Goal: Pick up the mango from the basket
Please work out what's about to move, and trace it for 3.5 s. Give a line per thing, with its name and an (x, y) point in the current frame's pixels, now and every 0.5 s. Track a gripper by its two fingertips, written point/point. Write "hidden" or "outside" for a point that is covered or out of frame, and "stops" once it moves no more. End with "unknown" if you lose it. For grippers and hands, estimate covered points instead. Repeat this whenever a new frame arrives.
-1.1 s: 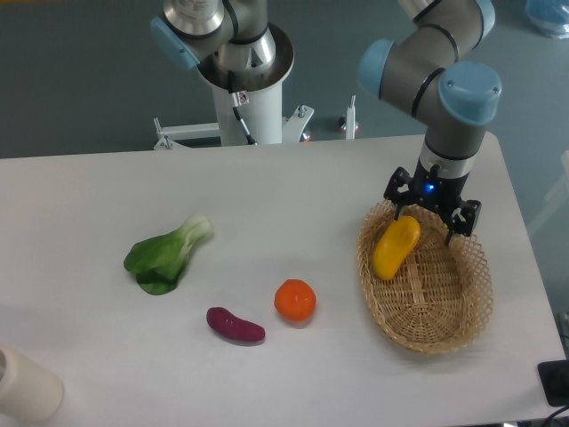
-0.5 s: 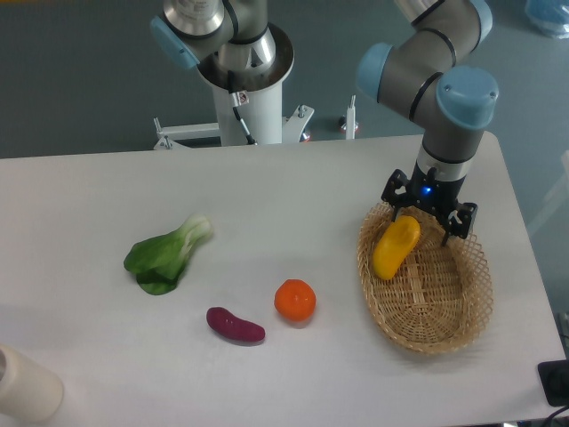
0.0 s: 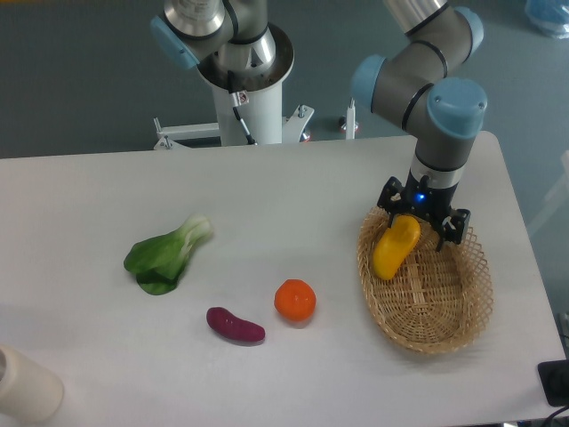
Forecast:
yellow mango: (396, 247) (396, 247) (396, 247) (395, 248) (393, 249) (403, 253) (404, 268) (359, 270)
gripper: (436, 247)/(392, 225) (425, 244)/(384, 222) (415, 242)/(374, 220) (420, 249)/(381, 228) (409, 246)/(387, 235) (419, 249)/(397, 238) (428, 263)/(401, 255) (367, 261)/(335, 255)

